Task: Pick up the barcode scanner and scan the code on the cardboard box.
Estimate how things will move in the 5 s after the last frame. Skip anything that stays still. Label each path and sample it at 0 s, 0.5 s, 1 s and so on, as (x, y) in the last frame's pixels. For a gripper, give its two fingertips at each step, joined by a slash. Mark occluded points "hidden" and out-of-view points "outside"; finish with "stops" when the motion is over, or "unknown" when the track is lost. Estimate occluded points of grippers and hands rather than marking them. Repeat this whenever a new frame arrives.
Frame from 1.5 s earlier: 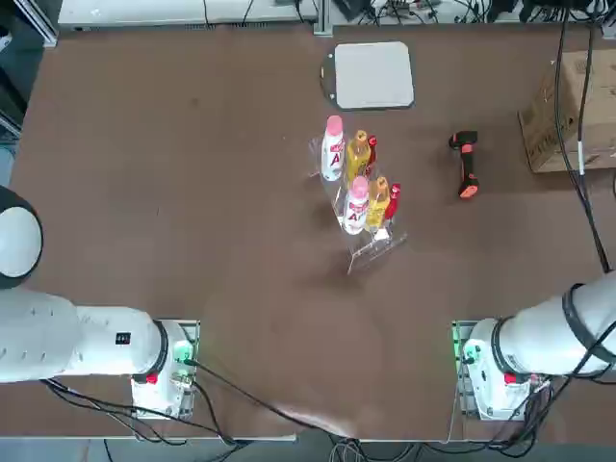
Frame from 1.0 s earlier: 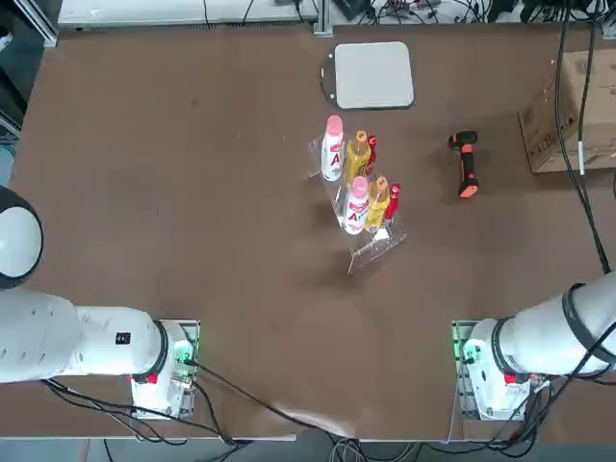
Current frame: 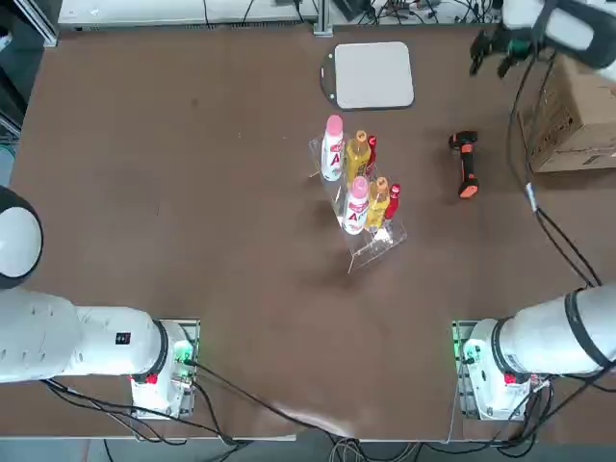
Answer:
black and orange barcode scanner: (466, 164) (466, 164) (466, 164) (466, 164) (466, 164) (467, 164) (473, 153) (483, 131) (526, 103) (579, 73) (599, 79)
right gripper: (473, 74)/(500, 77) (465, 106)/(491, 108) (456, 137)/(482, 139) (452, 155)/(476, 157) (453, 160)/(475, 162) (457, 163)/(475, 164) (464, 153)/(479, 153) (474, 131)/(490, 132) (514, 103)/(532, 105) (565, 72)/(585, 75) (587, 82)/(607, 84)

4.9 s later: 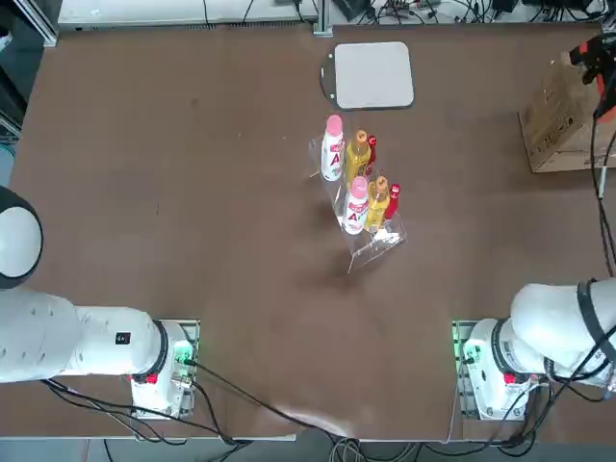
black and orange barcode scanner: (598, 79) (602, 78) (605, 77) (602, 75) (591, 74) (527, 79) (474, 111) (458, 129) (451, 139) (446, 147) (446, 146)
right gripper: (586, 82)/(606, 84) (590, 81)/(610, 83) (595, 81)/(613, 83) (590, 80)/(609, 82) (577, 78)/(598, 79) (515, 83)/(533, 85) (465, 112)/(481, 113) (448, 130)/(464, 131) (440, 141)/(456, 142) (432, 148)/(453, 149) (441, 114)/(465, 115)

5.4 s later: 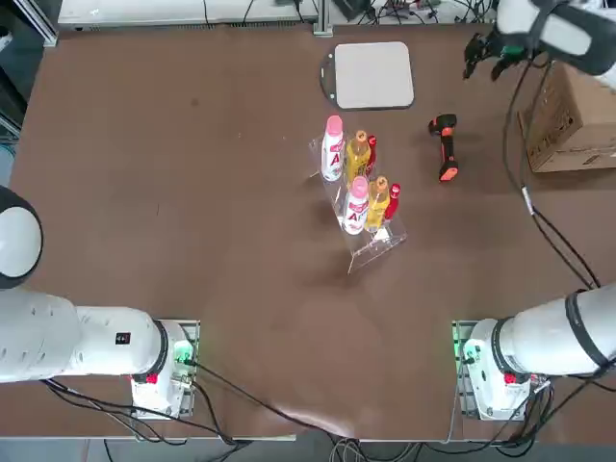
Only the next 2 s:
right gripper: (466, 78)/(494, 80) (498, 33)/(530, 36) outside outside outside

